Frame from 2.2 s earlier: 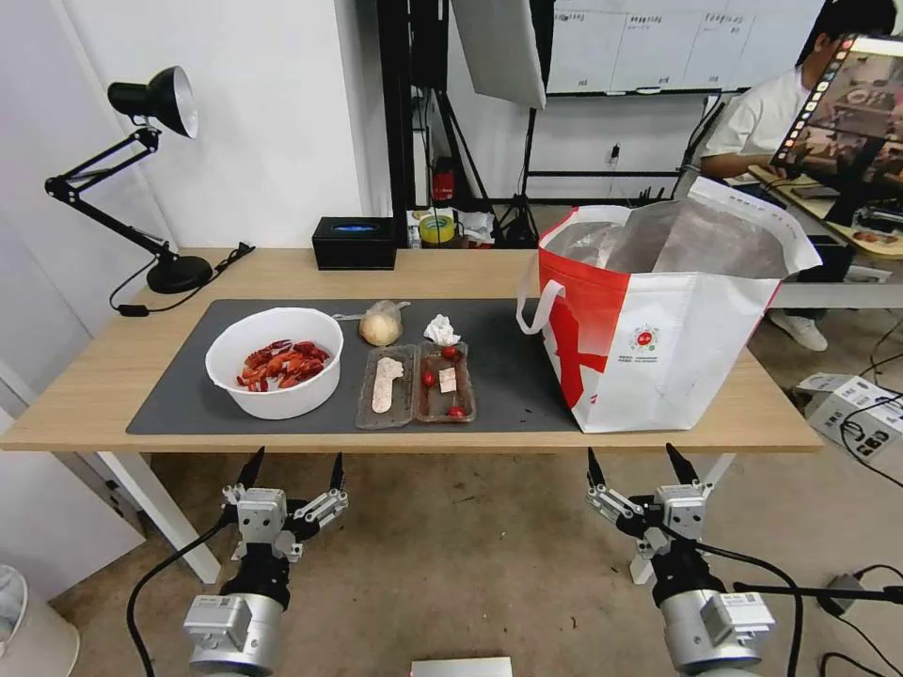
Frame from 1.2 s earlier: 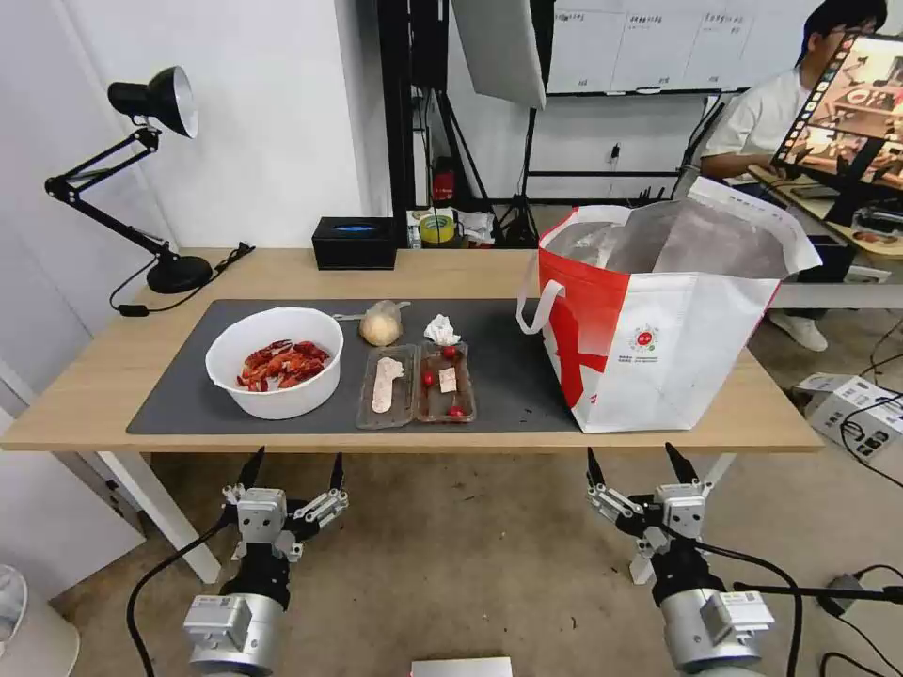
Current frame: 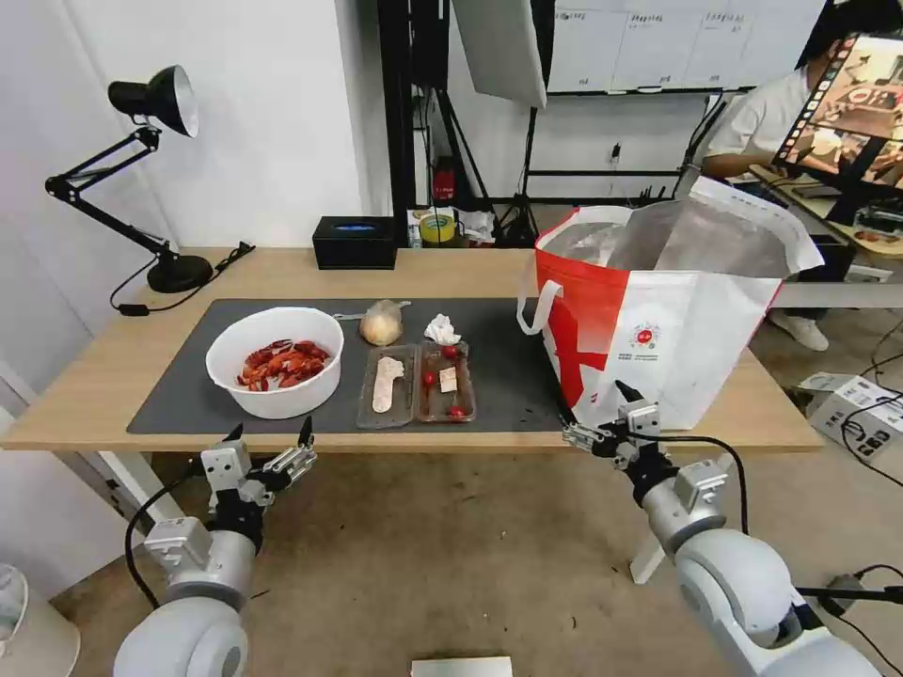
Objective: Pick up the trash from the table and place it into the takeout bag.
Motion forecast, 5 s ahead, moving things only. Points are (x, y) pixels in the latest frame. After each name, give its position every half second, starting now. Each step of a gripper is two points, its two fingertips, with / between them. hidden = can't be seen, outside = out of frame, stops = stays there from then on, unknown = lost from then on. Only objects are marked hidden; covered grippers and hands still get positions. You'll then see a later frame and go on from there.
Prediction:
robot's left gripper: (243, 428)/(310, 419) (246, 429)/(313, 419) (267, 436)/(326, 415) (321, 439)/(349, 390) (363, 429)/(390, 382) (384, 434)/(413, 391) (391, 435)/(420, 393) (390, 431)/(419, 389) (395, 432)/(424, 391) (404, 432)/(434, 391) (403, 426)/(433, 386)
robot's right gripper: (619, 386)/(558, 401) (612, 388)/(552, 403) (601, 385)/(540, 400) (597, 385)/(534, 401) (623, 386)/(557, 400) (641, 392)/(575, 402) (641, 394)/(576, 404) (641, 398)/(575, 409) (641, 402)/(575, 413) stops

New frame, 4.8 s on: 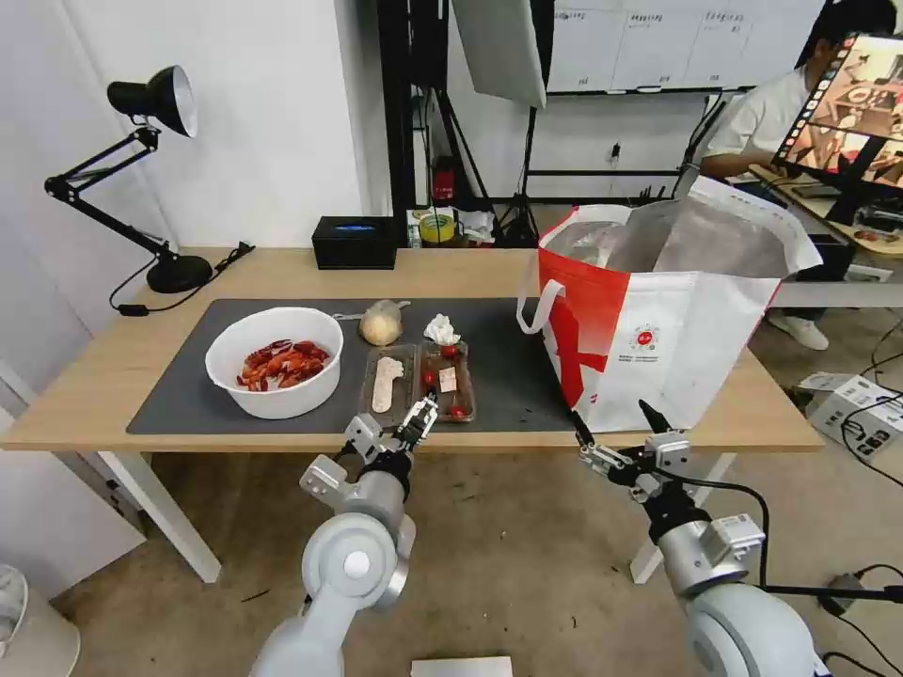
clear plastic clamshell box: (416, 385) (415, 382) (412, 378) (423, 377) (434, 377) stops
robot's left gripper: (404, 429)/(434, 389) (400, 422)/(429, 381) (382, 404)/(410, 363) (379, 385)/(406, 343) (393, 382)/(422, 341) (417, 388)/(447, 349) (405, 384)/(445, 354) (407, 359)/(454, 363) (424, 377)/(440, 387) (429, 387)/(429, 387) (428, 388)/(428, 388)
robot's right gripper: (641, 406)/(576, 416) (638, 409)/(574, 420) (629, 418)/(565, 429) (625, 416)/(560, 428) (627, 414)/(563, 426) (626, 412)/(562, 421) (628, 409)/(564, 418) (620, 407)/(558, 416) (614, 402)/(554, 407) (602, 402)/(545, 406) (565, 403)/(517, 397)

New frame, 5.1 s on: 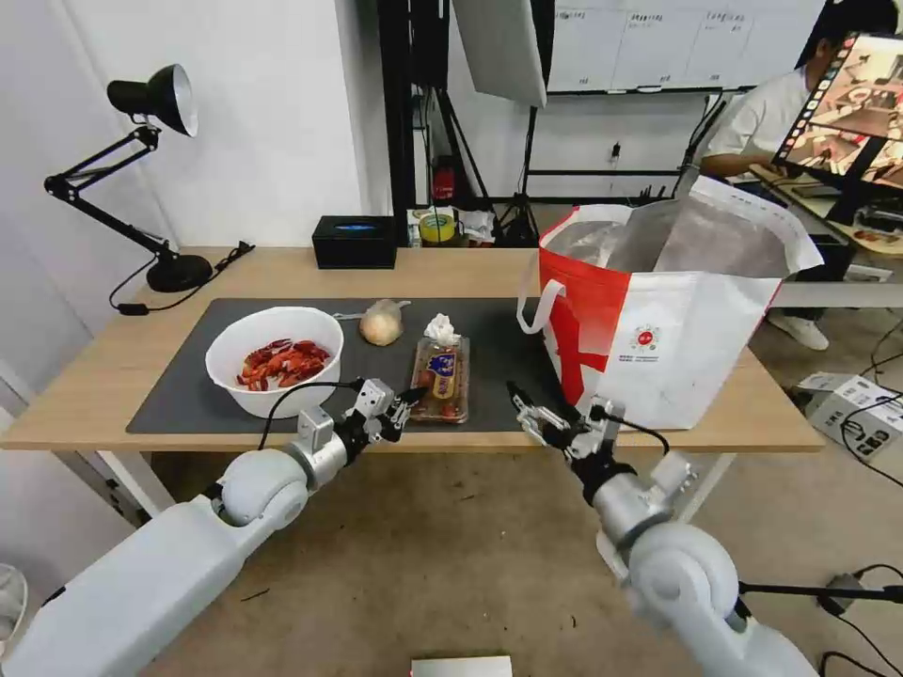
robot's right gripper: (556, 400)/(511, 390) (532, 389)/(494, 368) (520, 382)/(484, 360) (502, 379)/(465, 357) (488, 381)/(451, 360) (477, 379)/(439, 358) (468, 379)/(429, 360) (462, 379)/(421, 361) (454, 383)/(413, 366) (447, 383)/(423, 373) (438, 381)/(436, 380)

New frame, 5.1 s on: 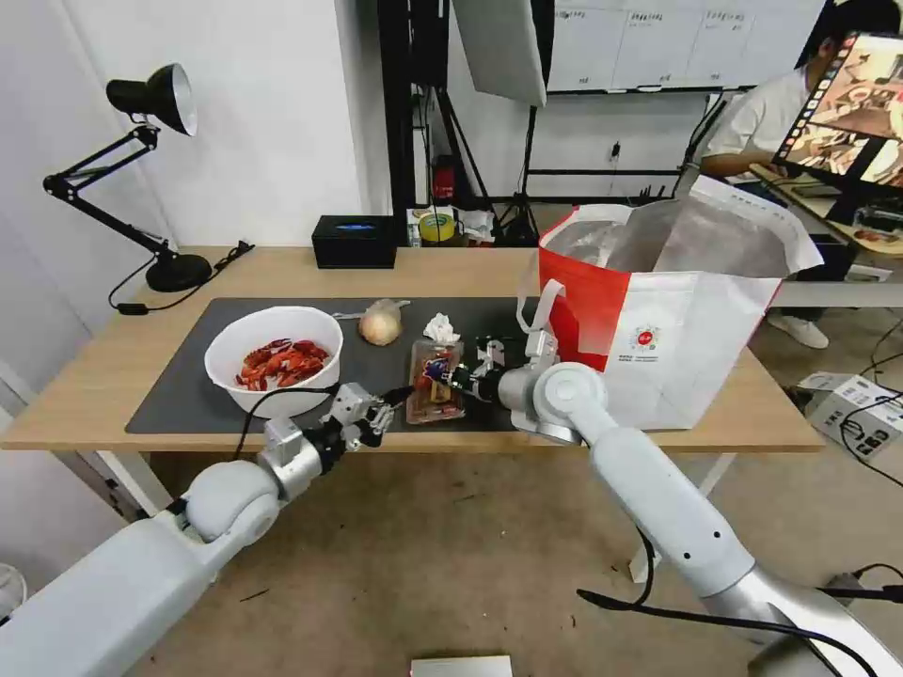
clear plastic clamshell box: (436, 381) (451, 347) (503, 263) (571, 210) (608, 218) (638, 226) hidden hidden hidden hidden hidden
robot's left gripper: (413, 389)/(413, 389) (386, 376)/(386, 376) (345, 389)/(357, 395) (291, 403)/(336, 418) (291, 411)/(348, 431) (289, 408)/(347, 430) (291, 406)/(348, 427) (277, 403)/(336, 422) (250, 405)/(312, 419) (234, 420)/(298, 430) (232, 434)/(295, 441)
robot's right gripper: (438, 380)/(438, 380) (458, 354)/(458, 354) (486, 249)/(486, 249) (618, 182)/(617, 182) (660, 198)/(660, 198) (645, 226)/(632, 215) (648, 232)/(612, 202) (598, 194)/(538, 195) (571, 270)/(508, 293) (588, 375)/(528, 386) (597, 410)/(537, 412)

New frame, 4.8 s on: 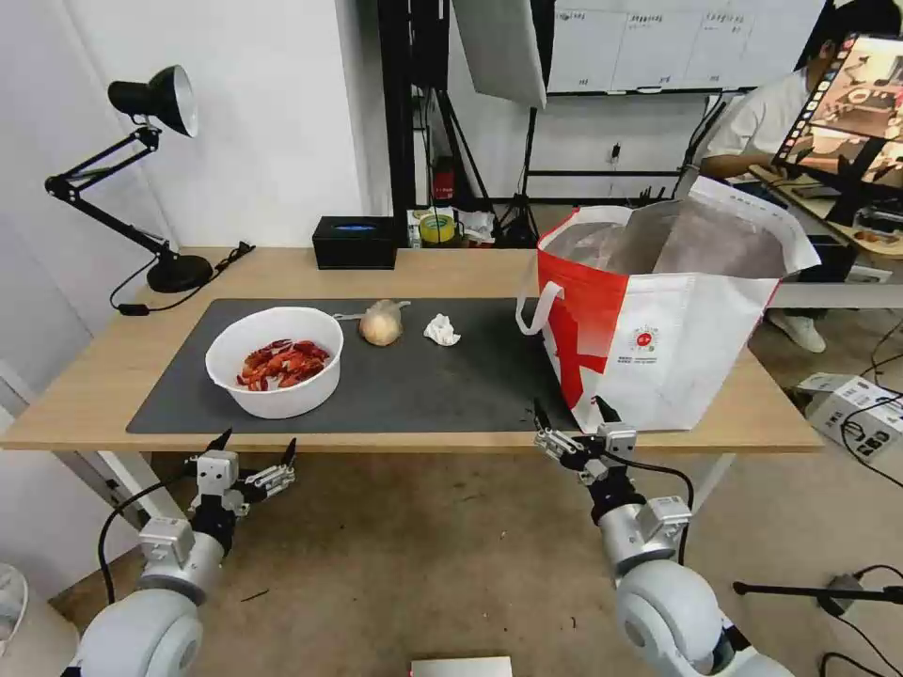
robot's right gripper: (596, 400)/(536, 403) (594, 419)/(533, 421) (582, 428)/(521, 431) (523, 390)/(467, 405) (477, 331)/(422, 349) (480, 303)/(429, 315) (488, 318)/(438, 320) (490, 324)/(441, 323) (476, 317)/(427, 319) (472, 323)/(424, 329) (472, 327)/(424, 333)

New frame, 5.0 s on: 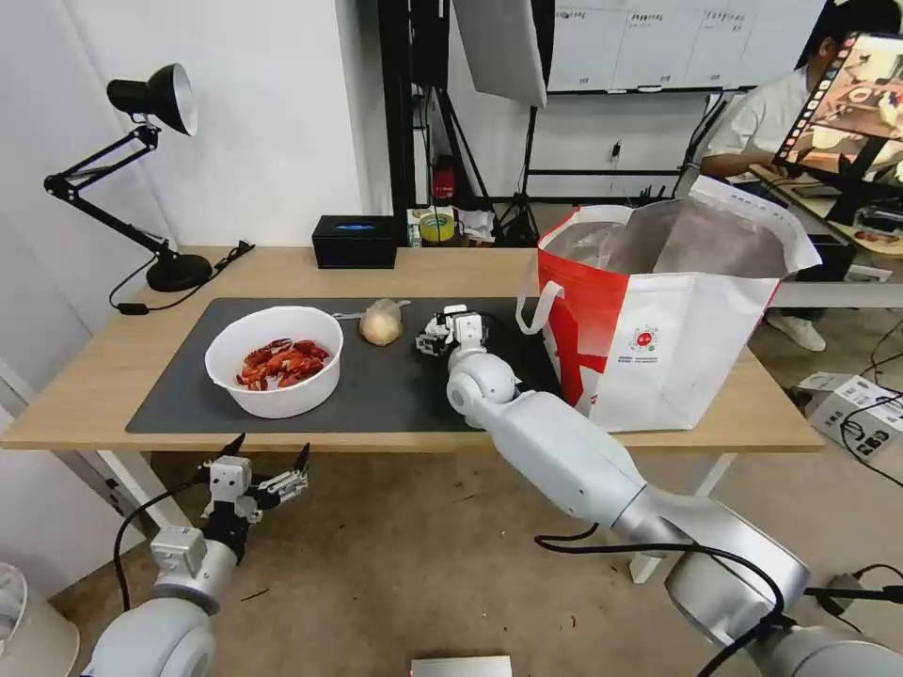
crumpled white tissue: (442, 330) (442, 330) (444, 329) (448, 327) (453, 326) (455, 321) (456, 310) (448, 305) (499, 244) (558, 207) (600, 207)
robot's right gripper: (472, 327)/(424, 333) (470, 325)/(424, 332) (460, 331)/(436, 334) (459, 332)/(443, 334) (458, 332)/(448, 333) (453, 330)/(453, 330) (451, 314)/(451, 314) (443, 320)/(443, 320) (473, 264)/(473, 264) (570, 198)/(569, 198) (595, 210)/(578, 209)

